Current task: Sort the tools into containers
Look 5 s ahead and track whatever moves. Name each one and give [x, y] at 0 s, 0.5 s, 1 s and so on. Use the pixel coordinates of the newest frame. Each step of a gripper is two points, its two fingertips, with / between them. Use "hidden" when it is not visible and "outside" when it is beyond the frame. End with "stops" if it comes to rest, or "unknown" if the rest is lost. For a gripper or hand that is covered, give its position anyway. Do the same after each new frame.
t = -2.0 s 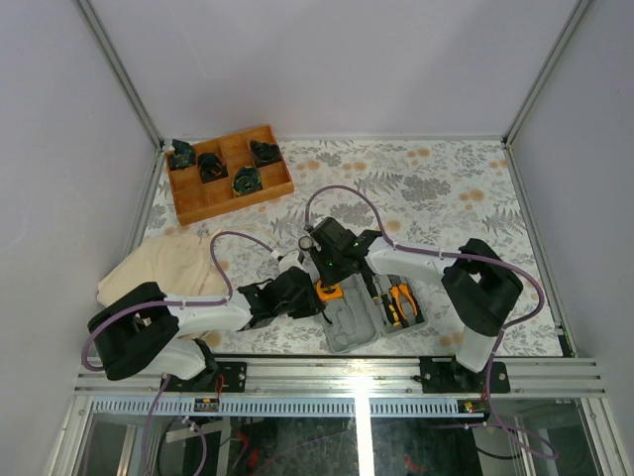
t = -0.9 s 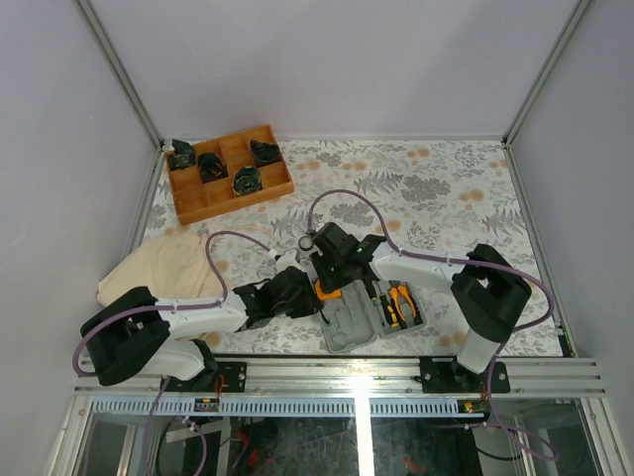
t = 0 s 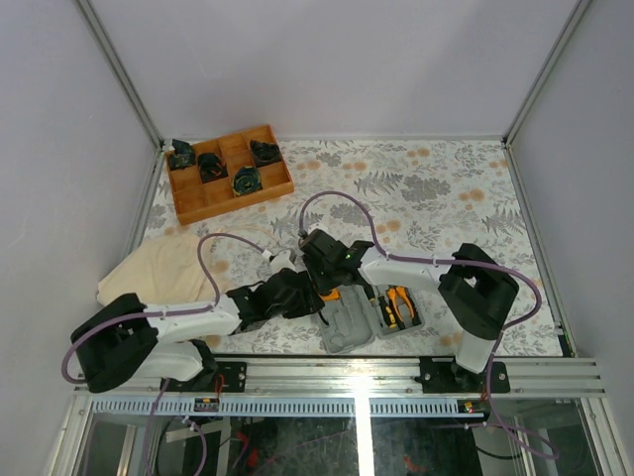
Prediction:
grey tool case: [367, 310] [367, 310] [367, 310] [367, 309] [367, 303] [368, 292] stops
orange tape measure: [325, 291] [325, 291] [325, 291] [325, 290] [326, 284] [328, 277] stops
robot's left gripper: [311, 305]/[324, 302] [287, 290]/[304, 285] [258, 284]/[280, 276] [257, 290]/[280, 283] [259, 294]/[283, 288] [263, 291]/[286, 286] [267, 289]/[289, 284] [271, 290]/[295, 287] [273, 272]/[298, 268] [235, 247]/[261, 240] [215, 247]/[242, 239]
robot's right gripper: [319, 289]/[327, 285] [319, 290]/[328, 285] [337, 291]/[352, 283] [364, 314]/[375, 308] [365, 300]/[372, 297] [361, 286]/[373, 281] [361, 285]/[375, 280] [362, 288]/[376, 282] [354, 287]/[369, 282] [303, 278]/[314, 275] [272, 272]/[279, 270]

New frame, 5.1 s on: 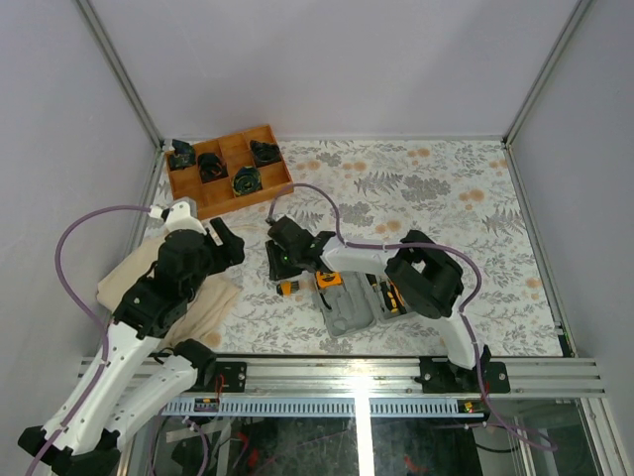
hex key set in orange holder: [288, 288] hidden hidden hidden [289, 289] [289, 291] [284, 294] [280, 301] [282, 309] stops
robot's right gripper: [272, 277]/[279, 275] [269, 287]/[276, 284] [281, 304]/[288, 300] [285, 297]/[301, 288] [280, 294]/[302, 285] [279, 291]/[302, 283] [268, 293]/[289, 282] [261, 305]/[279, 293] [260, 316]/[275, 302] [264, 308]/[282, 293] [265, 298]/[293, 290]

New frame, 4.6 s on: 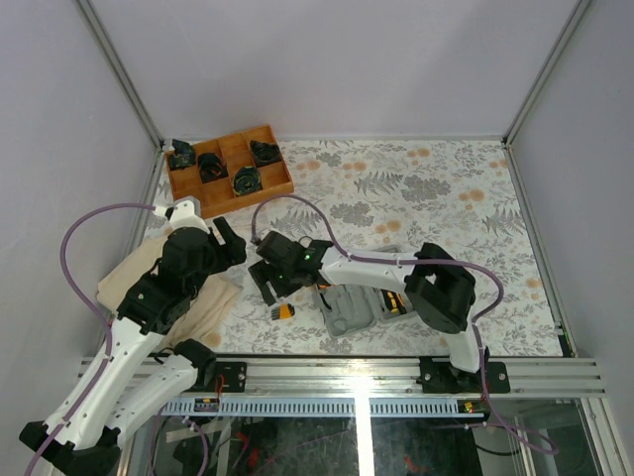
robot's right gripper: [266, 300]/[288, 287] [264, 300]/[292, 293] [268, 303]/[297, 299] [268, 311]/[296, 305] [271, 314]/[298, 308] [272, 316]/[298, 309] [270, 316]/[294, 309] [272, 316]/[293, 309] [277, 316]/[297, 308] [293, 310]/[314, 301] [338, 317]/[359, 308]

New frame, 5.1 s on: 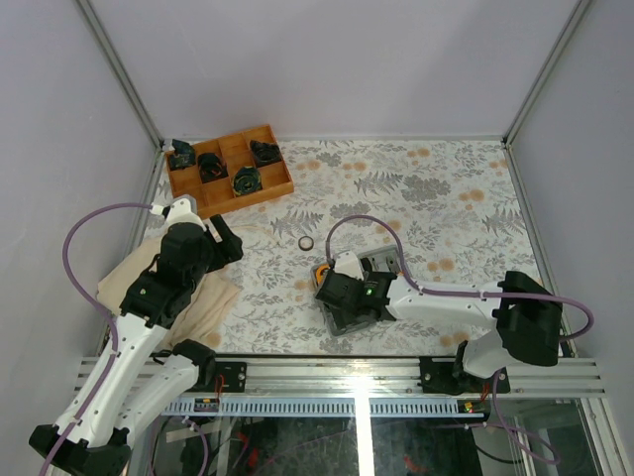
hex key set in orange holder: hidden hidden hidden hidden hidden hidden [335, 278] [332, 280] [328, 288] [323, 295] [321, 298]
robot's left gripper: [211, 248]/[239, 239] [216, 248]/[243, 239] [268, 265]/[288, 259] [320, 283]/[334, 282] [333, 290]/[342, 290] [340, 292]/[341, 292] [342, 287]/[342, 287] [334, 273]/[334, 273] [324, 284]/[324, 285] [324, 295]/[324, 296] [323, 300]/[323, 301]
robot's right gripper: [343, 317]/[364, 308] [345, 317]/[365, 307] [347, 311]/[366, 297] [336, 308]/[352, 290] [332, 308]/[346, 288] [330, 306]/[344, 286] [326, 306]/[348, 278] [340, 295]/[358, 273] [329, 303]/[337, 279] [321, 302]/[323, 290] [321, 306]/[323, 294]

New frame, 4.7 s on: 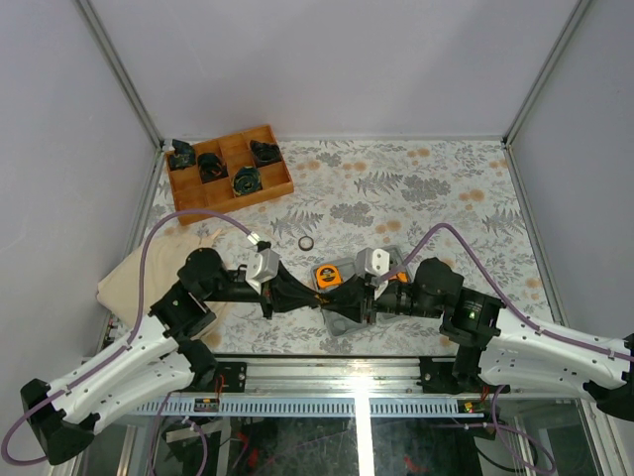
hex key set in orange holder: [322, 298] [320, 298] [319, 297] [318, 297] hidden hidden [357, 305] [358, 309] stops
robot's left gripper: [323, 299]/[323, 300] [323, 300]/[323, 301] [323, 302]/[323, 303] [318, 279]/[320, 307] [304, 270]/[312, 296] [301, 270]/[310, 295] [304, 271]/[313, 294] [304, 271]/[313, 294] [304, 272]/[313, 295] [303, 265]/[316, 287] [294, 264]/[316, 273]
robot's right gripper: [320, 302]/[321, 295] [322, 309]/[324, 294] [323, 303]/[323, 300] [333, 289]/[333, 287] [355, 301]/[355, 299] [359, 301]/[359, 300] [362, 305]/[361, 303] [366, 313]/[362, 301] [371, 318]/[363, 297] [363, 310]/[365, 289] [359, 305]/[368, 298]

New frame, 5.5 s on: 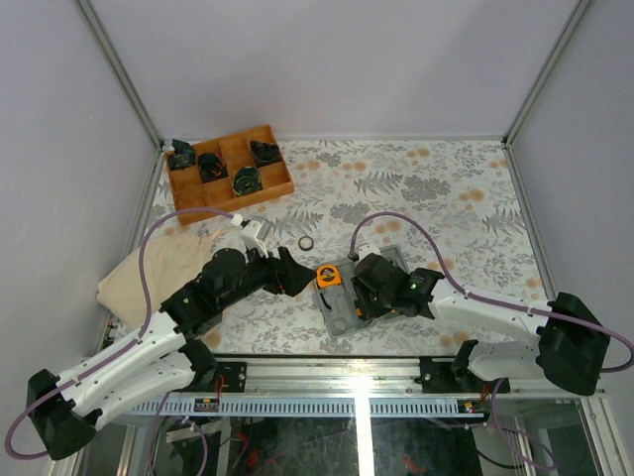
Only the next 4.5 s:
robot's left gripper: [294, 266]/[317, 272] [294, 266]/[317, 273] [294, 266]/[317, 273] [294, 265]/[319, 269] [290, 257]/[319, 255] [293, 249]/[320, 247] [292, 247]/[315, 246] [291, 242]/[308, 240] [294, 242]/[306, 241] [311, 260]/[324, 261]
robot's right gripper: [361, 309]/[368, 306] [361, 310]/[367, 307] [362, 314]/[368, 311] [363, 306]/[372, 302] [368, 299]/[385, 292] [372, 300]/[390, 295] stops

